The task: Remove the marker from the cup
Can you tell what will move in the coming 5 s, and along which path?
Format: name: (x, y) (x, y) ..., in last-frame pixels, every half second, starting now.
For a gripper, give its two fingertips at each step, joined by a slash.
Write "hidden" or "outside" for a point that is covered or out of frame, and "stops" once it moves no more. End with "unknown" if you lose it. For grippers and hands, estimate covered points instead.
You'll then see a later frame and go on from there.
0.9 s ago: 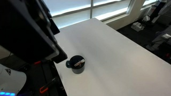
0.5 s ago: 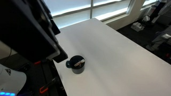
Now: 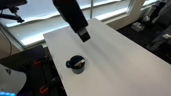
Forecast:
gripper: (86, 38)/(76, 27) (89, 47)/(82, 38) (77, 60)/(73, 48) (78, 58)/(75, 46) (80, 60)/(77, 49) (81, 63)/(78, 55) (81, 63)/(78, 56) (81, 63)/(78, 56) (81, 65)/(78, 59) (81, 68)/(79, 65) (81, 69)/(80, 66)

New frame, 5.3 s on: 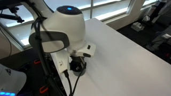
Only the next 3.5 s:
white marker with orange cap: (80, 66) (78, 61) (74, 49) (67, 44) (63, 47) (62, 52) (67, 53) (69, 55)
gripper: (81, 68)/(80, 66) (80, 62)/(79, 60) (78, 50)/(76, 48) (68, 42)/(67, 41) (64, 48)/(62, 47) (63, 53)/(62, 52) (70, 52)/(68, 51) (71, 54)/(69, 53)

